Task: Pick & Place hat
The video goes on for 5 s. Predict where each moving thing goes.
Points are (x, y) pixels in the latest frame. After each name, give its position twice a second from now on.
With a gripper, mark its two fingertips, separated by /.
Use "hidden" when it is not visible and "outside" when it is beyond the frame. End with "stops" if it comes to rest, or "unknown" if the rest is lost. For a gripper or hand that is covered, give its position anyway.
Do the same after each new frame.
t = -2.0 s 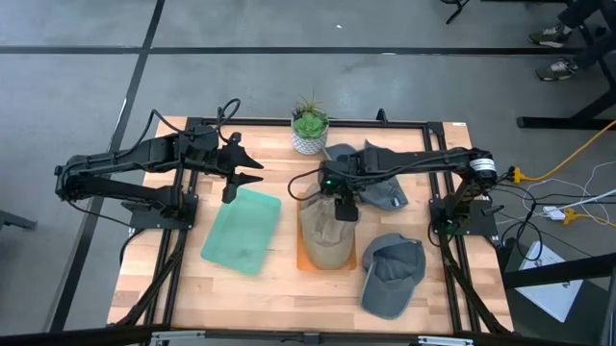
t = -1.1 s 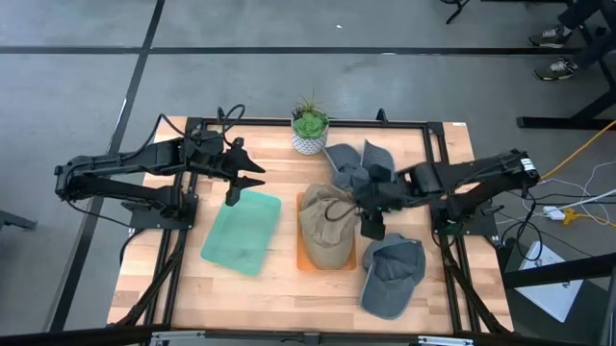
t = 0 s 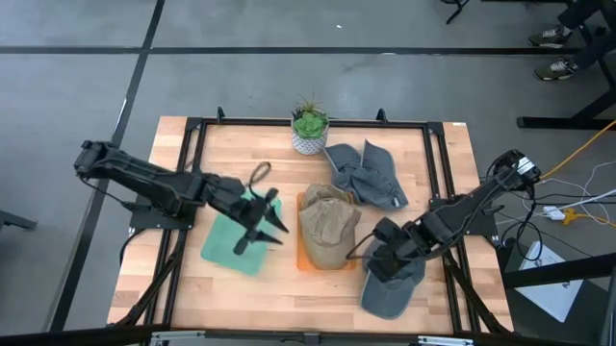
blue-gray baseball cap: (379, 178) (379, 178) (379, 178) (379, 178) (379, 178) (379, 178) (378, 177) (376, 173) (368, 165) (360, 157) (354, 153)
robot's left gripper: (288, 233)/(283, 243) (301, 238)/(298, 248) (304, 222)/(303, 232) (302, 198)/(301, 208) (295, 183)/(295, 193) (295, 181)/(296, 191) (295, 179)/(296, 188) (295, 179)/(296, 188) (302, 164)/(304, 175) (300, 149)/(300, 161) (309, 153)/(307, 162)
robot's right gripper: (378, 264)/(388, 253) (368, 250)/(377, 238) (375, 222)/(385, 210) (374, 213)/(383, 202) (374, 210)/(383, 199) (377, 206)/(384, 195) (376, 202)/(377, 202) (381, 183)/(382, 183) (368, 155)/(368, 154) (370, 140)/(370, 139) (355, 137)/(355, 136)

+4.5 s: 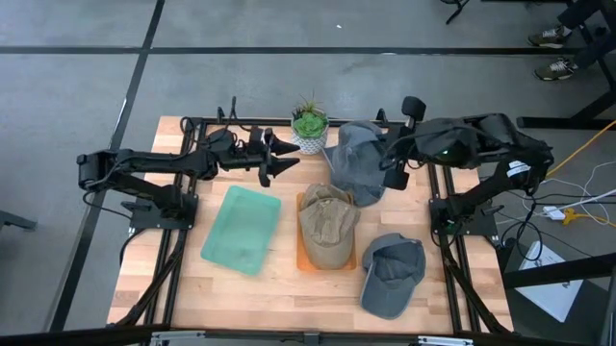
blue-gray baseball cap: (360, 157) (354, 153) (350, 150) (349, 149) (348, 146) (344, 141) (337, 139) (339, 145) (333, 147) (313, 139) (300, 130)
robot's left gripper: (300, 149)/(300, 161) (309, 153)/(307, 162) (318, 162)/(312, 170) (322, 169)/(315, 179) (325, 169)/(317, 184) (322, 162)/(316, 178) (320, 166)/(318, 169) (316, 176)/(316, 177) (321, 181)/(321, 181) (288, 168)/(288, 168) (270, 159)/(270, 160)
robot's right gripper: (370, 140)/(370, 139) (355, 137)/(355, 136) (353, 129)/(353, 128) (351, 123)/(351, 122) (350, 114)/(350, 114) (350, 113)/(350, 112) (350, 116)/(350, 114) (355, 123)/(355, 121) (364, 133)/(369, 116) (376, 141)/(384, 118) (345, 152)/(353, 130)

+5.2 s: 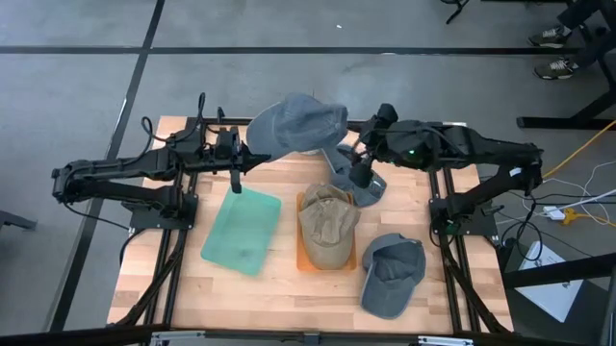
blue-gray baseball cap: (296, 126) (295, 126) (296, 143) (295, 138) (292, 123) (289, 118) (288, 121) (287, 124) (286, 123) (289, 123) (291, 132)
robot's left gripper: (271, 156)/(271, 156) (271, 155)/(271, 155) (270, 168)/(270, 168) (269, 169)/(269, 169) (267, 150)/(267, 151) (266, 146)/(266, 147) (267, 151)/(267, 152) (268, 153)/(268, 154) (268, 152)/(268, 153) (268, 153)/(268, 154) (268, 159)/(268, 160)
robot's right gripper: (338, 148)/(348, 127) (329, 135)/(338, 120) (336, 159)/(335, 158) (335, 165)/(334, 157) (345, 135)/(351, 119) (337, 148)/(343, 135) (331, 132)/(337, 120) (328, 136)/(331, 120) (325, 121)/(331, 105) (315, 131)/(319, 115) (317, 130)/(317, 129)

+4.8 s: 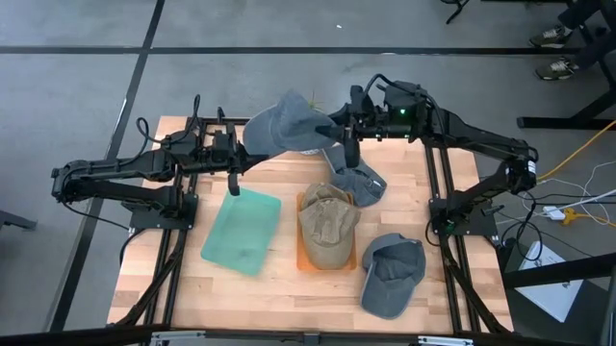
blue-gray baseball cap: (290, 125) (294, 142) (300, 148) (324, 167) (337, 181) (323, 185) (306, 193) (287, 202) (268, 211) stops
robot's left gripper: (268, 155)/(268, 156) (269, 168)/(269, 169) (269, 164)/(268, 173) (268, 155)/(269, 174) (274, 152)/(273, 172) (284, 157)/(280, 178) (283, 158)/(280, 179) (251, 124)/(257, 145) stops
robot's right gripper: (316, 130)/(317, 122) (317, 135)/(317, 134) (320, 144)/(320, 143) (328, 159)/(328, 158) (328, 173)/(328, 172) (314, 183)/(314, 182) (297, 192)/(296, 191) (272, 194)/(272, 194) (260, 205)/(260, 204) (259, 208)/(259, 207) (258, 205)/(256, 202)

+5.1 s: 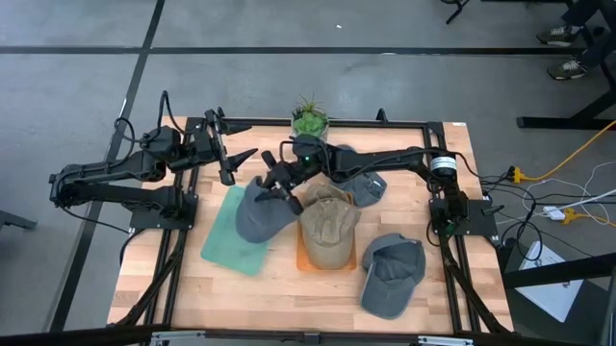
blue-gray baseball cap: (266, 210) (260, 194) (258, 203) (252, 208) (252, 208) (252, 208) (252, 208) (254, 210) (250, 211) stops
robot's left gripper: (253, 128)/(258, 148) (252, 126)/(258, 146) (252, 126)/(258, 146) (252, 126)/(258, 146) (255, 144)/(259, 163) (253, 169)/(253, 187) (250, 184)/(248, 200) (251, 197)/(251, 198) (244, 199)/(244, 200) (244, 198)/(245, 202) (247, 192)/(250, 205)
robot's right gripper: (255, 200)/(253, 197) (253, 198)/(248, 182) (257, 201)/(255, 184) (258, 206)/(255, 190) (276, 210)/(277, 194) (315, 215)/(315, 195) (342, 215)/(344, 193) (352, 207)/(354, 185) (356, 206)/(359, 183) (363, 205)/(366, 183) (368, 196)/(376, 177)

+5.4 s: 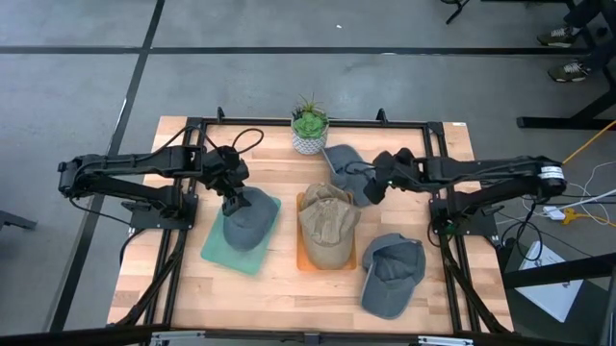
blue-gray baseball cap: (355, 176) (355, 176) (355, 176) (355, 176) (358, 178) (371, 187) (389, 203) stops
robot's left gripper: (247, 192)/(250, 205) (251, 188)/(253, 202) (248, 173)/(253, 188) (262, 155)/(268, 170) (267, 144)/(274, 159) stops
robot's right gripper: (367, 179)/(380, 166) (367, 176)/(381, 164) (365, 175)/(379, 164) (358, 172)/(363, 167) (362, 178)/(362, 177) (374, 198)/(375, 198) (391, 208)/(392, 208) (371, 178)/(374, 176) (349, 140)/(352, 137) (336, 135)/(337, 135) (333, 125)/(333, 125)

